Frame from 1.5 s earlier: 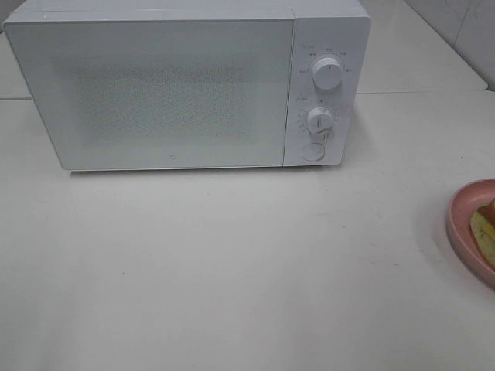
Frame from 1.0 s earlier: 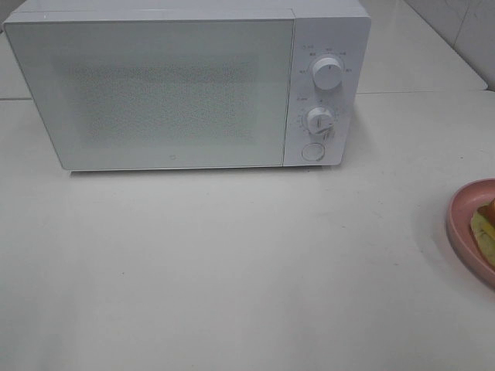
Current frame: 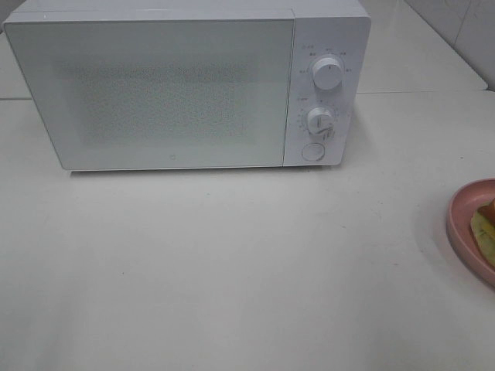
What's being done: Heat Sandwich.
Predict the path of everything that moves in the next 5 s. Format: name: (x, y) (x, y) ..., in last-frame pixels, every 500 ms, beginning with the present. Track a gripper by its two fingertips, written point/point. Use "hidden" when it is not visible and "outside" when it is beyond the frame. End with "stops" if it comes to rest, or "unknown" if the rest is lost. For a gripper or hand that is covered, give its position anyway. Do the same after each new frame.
black robot gripper: outside outside (484, 103)/(487, 88) (482, 112)/(487, 98) (436, 122)/(441, 107) (381, 140)/(386, 126) (338, 163)/(344, 152) (312, 176)/(319, 168) (309, 159)/(318, 146) (344, 176)/(341, 165) (337, 181)/(334, 169)

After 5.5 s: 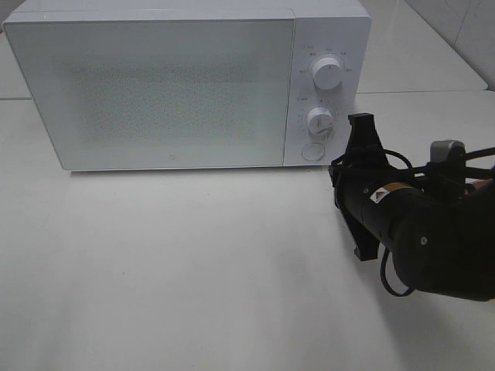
white microwave door: (159, 94) (159, 94) (159, 94) (159, 94) (159, 94) (153, 107) (126, 140) (83, 170) (70, 178) stops
black robot gripper: (333, 176)/(331, 165) (322, 164)/(319, 155) (318, 160)/(316, 152) (315, 157)/(314, 150) (313, 155)/(312, 148) (311, 153)/(310, 147) (310, 153)/(309, 147) (310, 153)/(309, 147) (309, 154)/(308, 146) (314, 157)/(313, 149) (321, 180)/(319, 168)

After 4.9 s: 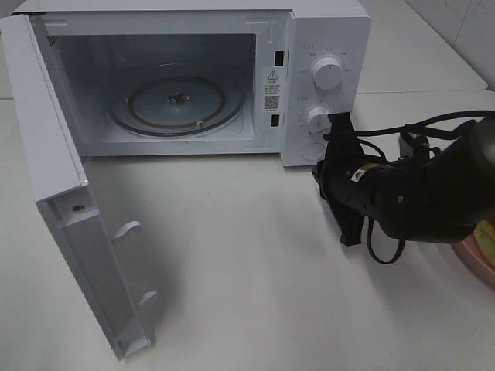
black robot gripper: (316, 178)/(315, 168) (340, 187)/(336, 170) (364, 196)/(358, 171) (388, 206)/(380, 173) (405, 221)/(432, 197) (423, 236)/(464, 212) (432, 257)/(473, 227) (430, 273)/(474, 239) (426, 283)/(474, 246) (439, 281)/(474, 251) (460, 273)/(476, 256)

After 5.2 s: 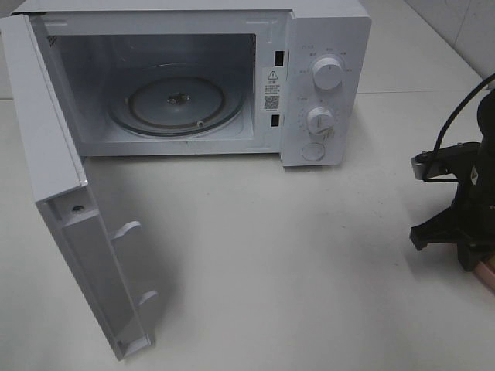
pink plate: (493, 238) (493, 238) (493, 237) hidden hidden (433, 215) (399, 215) (343, 211) (301, 211) (282, 211) (268, 200)
sandwich: hidden hidden hidden hidden hidden (439, 196) (406, 198) (350, 197) (306, 199) (287, 197) (272, 187)
black robot gripper: (468, 270)/(478, 258) (469, 271)/(478, 259) (477, 277)/(486, 265) (482, 262)/(491, 251) (470, 258)/(476, 246) (454, 258)/(456, 244) (425, 267)/(425, 249) (384, 265)/(385, 246) (356, 259)/(358, 239) (342, 254)/(345, 235) (328, 239)/(332, 220)

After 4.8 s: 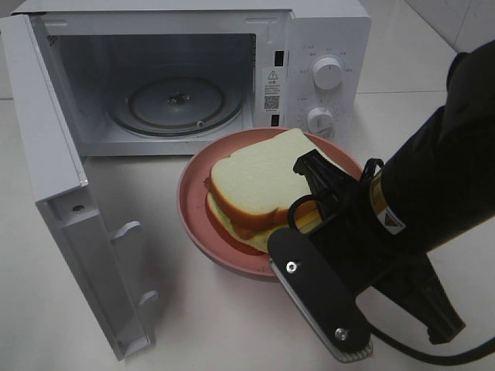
pink plate: (272, 204) (262, 194) (219, 182) (191, 163) (177, 147) (163, 131) (151, 114) (158, 111) (161, 94) (165, 97) (169, 101)
sandwich: (275, 190) (266, 182) (223, 172) (195, 155) (182, 140) (168, 124) (156, 108) (160, 105) (166, 90) (170, 92) (173, 94)
black robot gripper: (333, 244)/(336, 226) (322, 230)/(326, 213) (273, 211)/(276, 196) (240, 188)/(243, 174) (223, 170)/(226, 157) (206, 152)/(209, 140) (191, 134)/(193, 123) (189, 131)/(192, 120) (189, 117)/(191, 106) (191, 118)/(193, 107) (190, 123)/(192, 106)

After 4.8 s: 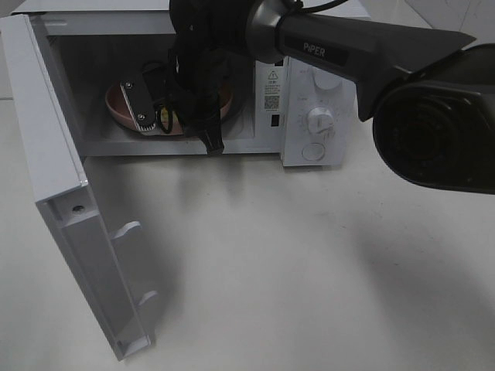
black robot gripper: (191, 121)/(193, 109) (190, 126)/(191, 102) (194, 134)/(195, 93) (210, 151)/(212, 84) (226, 169)/(230, 74) (255, 192)/(274, 84) (298, 202)/(342, 104) (373, 213)/(428, 140) (439, 232)/(493, 172) outside outside

